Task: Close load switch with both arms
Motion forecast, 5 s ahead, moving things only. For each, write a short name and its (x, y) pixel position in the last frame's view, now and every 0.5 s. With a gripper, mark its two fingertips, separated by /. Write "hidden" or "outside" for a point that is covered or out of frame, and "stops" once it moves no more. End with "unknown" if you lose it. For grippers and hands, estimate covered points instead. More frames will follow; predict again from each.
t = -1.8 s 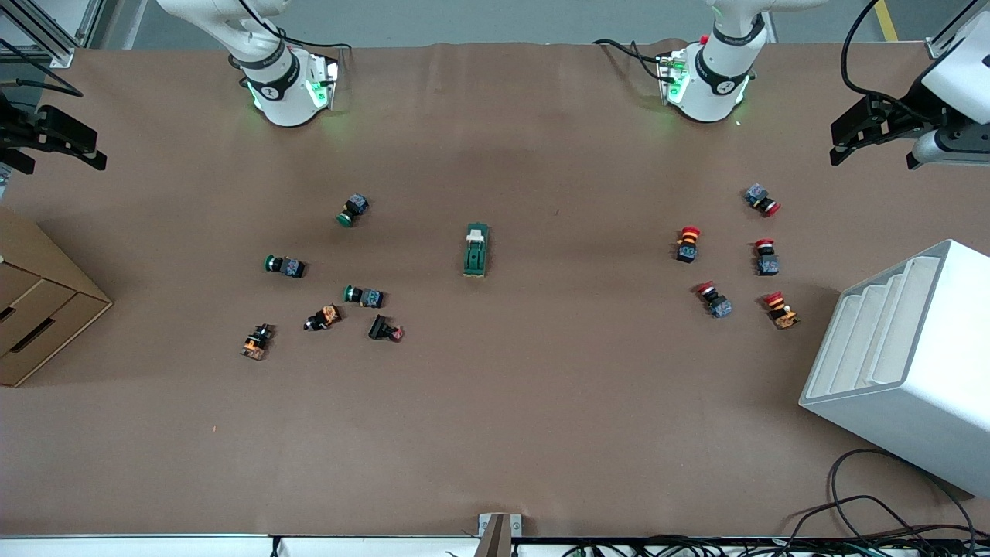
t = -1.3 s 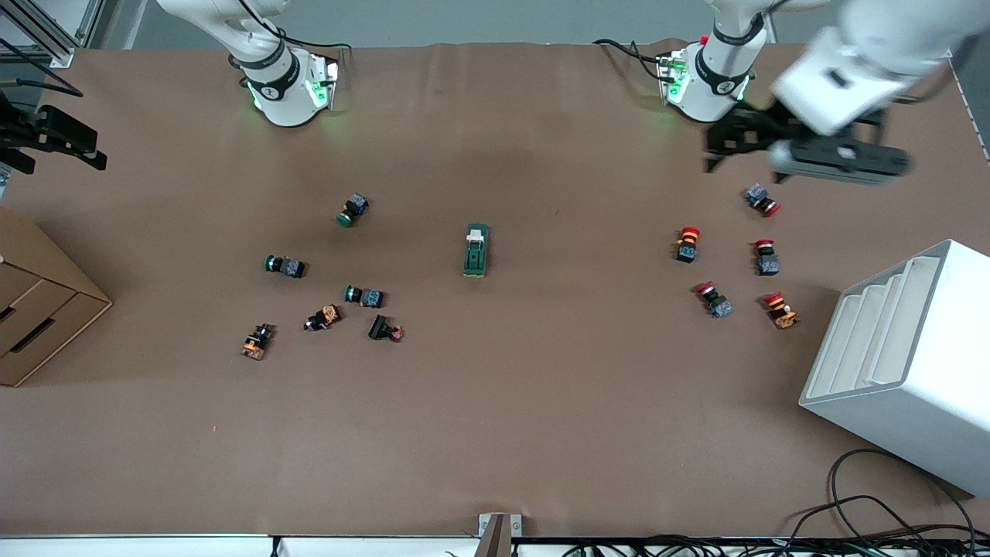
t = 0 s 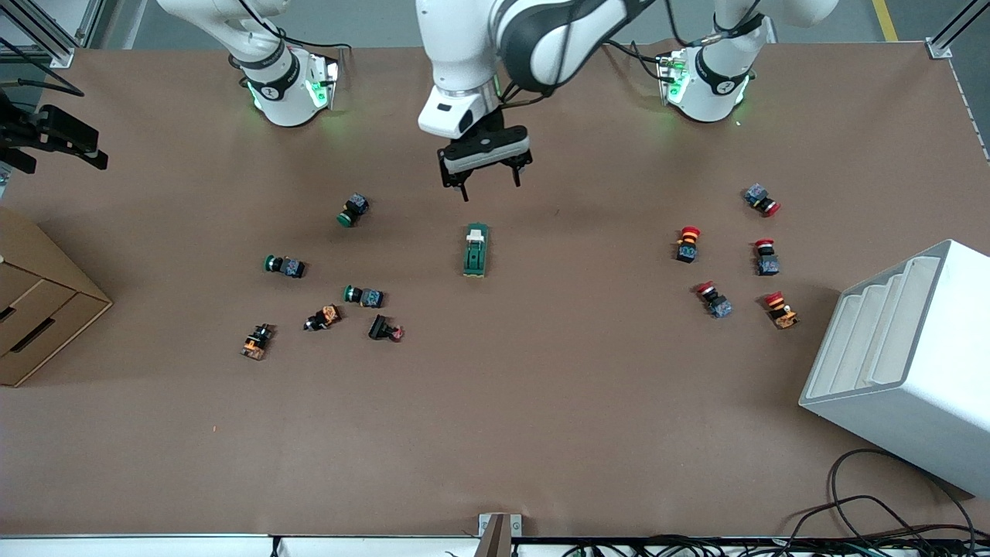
robot's left gripper: (467, 199)/(514, 185) (459, 207)/(502, 196) (458, 215)/(497, 206) (460, 225)/(498, 219) (459, 227)/(496, 224) (463, 234)/(499, 232) stops
robot's right gripper: (37, 167)/(104, 163) (41, 164)/(107, 160) (34, 162)/(102, 158) (52, 208)/(116, 204) (116, 217)/(174, 223) (247, 235)/(296, 257) (349, 256)/(388, 283) (432, 249)/(464, 277) (458, 228)/(487, 254) (470, 228)/(497, 253) (472, 229)/(498, 254)

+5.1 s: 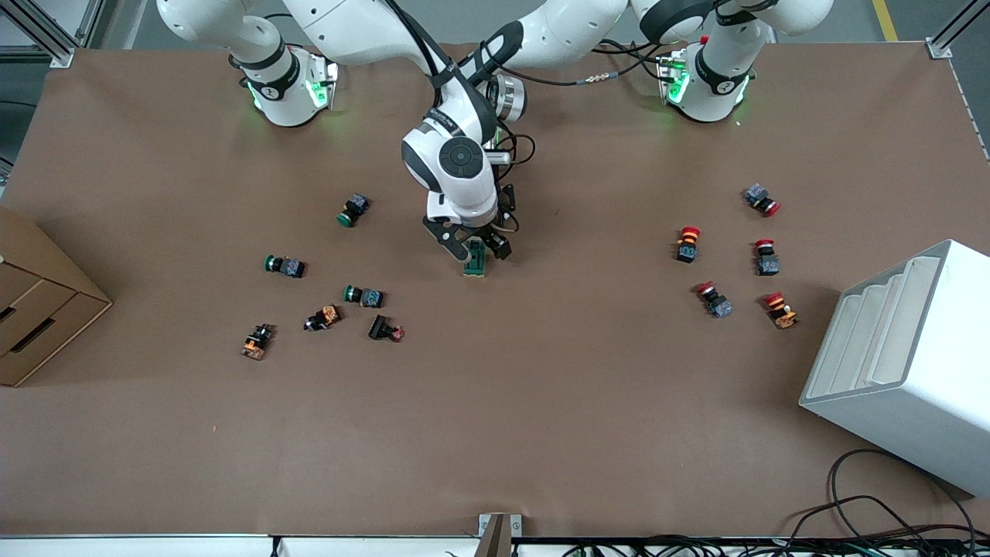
robot's right gripper: (472, 229)/(499, 254) (476, 229)/(502, 254) (477, 229)/(503, 255) (478, 230)/(503, 256) (480, 255)/(506, 282) (475, 262)/(501, 289) (469, 275)/(495, 301) (468, 280)/(494, 306) (470, 285)/(497, 311) (411, 313)/(446, 336) (279, 310)/(327, 319)

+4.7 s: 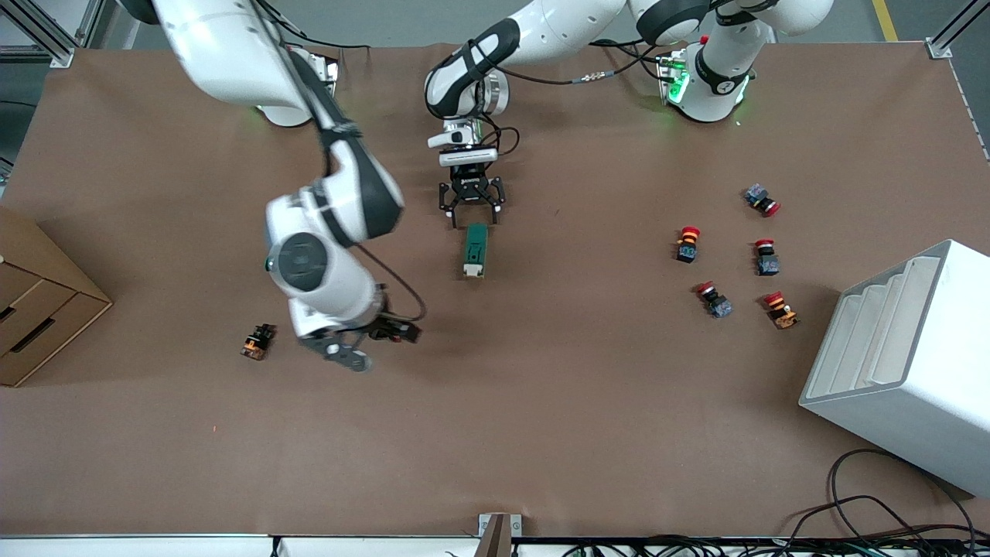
robot's left gripper: (456, 228)/(493, 224) (447, 224)/(485, 216) (436, 223)/(479, 211) (455, 231)/(504, 215) (565, 241)/(624, 231) (702, 257)/(768, 259) (835, 204)/(910, 211) (853, 167)/(926, 172) (855, 160)/(927, 164) (853, 159)/(926, 164) (864, 159)/(936, 162)
robot's right gripper: (367, 318)/(407, 336) (225, 302)/(278, 305) (113, 278)/(173, 273) (59, 258)/(122, 258) (60, 256)/(123, 256) (43, 232)/(108, 232) (21, 213)/(86, 214) (20, 192)/(86, 192) (23, 178)/(89, 177) (34, 173)/(101, 173) (29, 153)/(96, 153)

